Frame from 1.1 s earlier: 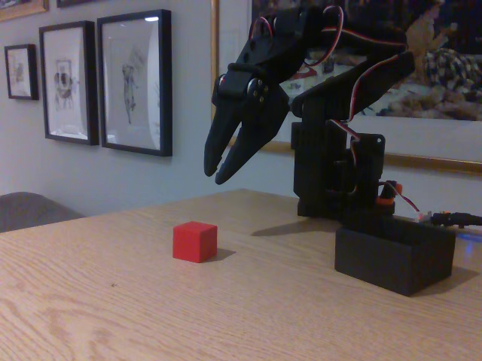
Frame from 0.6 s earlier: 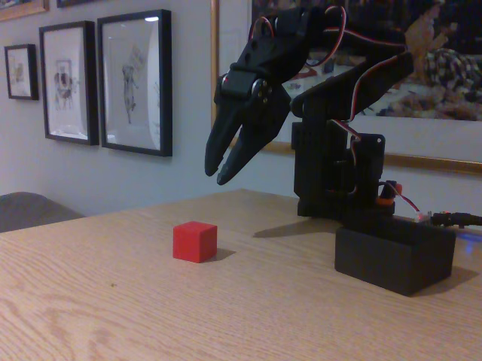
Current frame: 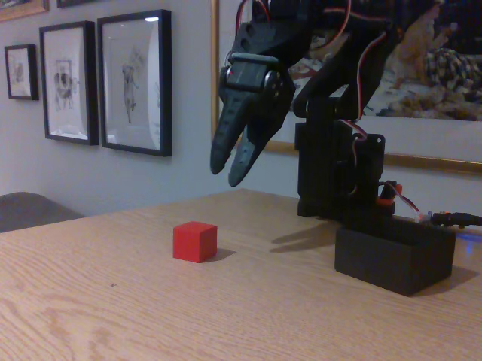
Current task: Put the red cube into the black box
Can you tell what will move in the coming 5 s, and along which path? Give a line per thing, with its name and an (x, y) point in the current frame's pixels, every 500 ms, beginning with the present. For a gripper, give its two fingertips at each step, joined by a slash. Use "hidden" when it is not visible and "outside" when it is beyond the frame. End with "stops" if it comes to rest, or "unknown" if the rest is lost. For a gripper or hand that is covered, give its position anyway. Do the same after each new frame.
red cube: (195, 241) (195, 241) (195, 241) (198, 234) (205, 214) (212, 195) (302, 149) (398, 177) (393, 209) (388, 242) (385, 246)
black robot gripper: (215, 174)/(233, 186) (217, 210)/(237, 212) (205, 240)/(228, 234) (198, 249)/(222, 239) (200, 228)/(221, 219) (201, 206)/(220, 200) (295, 162)/(299, 158) (399, 196)/(384, 187) (396, 226)/(380, 214) (416, 241)/(383, 223) (296, 202)/(290, 197)

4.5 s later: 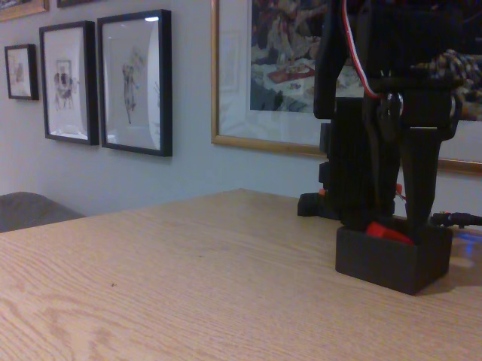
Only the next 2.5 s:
black robot gripper: (416, 241)/(383, 223) (296, 202)/(290, 197) (203, 173)/(218, 177) (225, 183)/(228, 183) (224, 192)/(227, 192) (225, 195)/(228, 195)

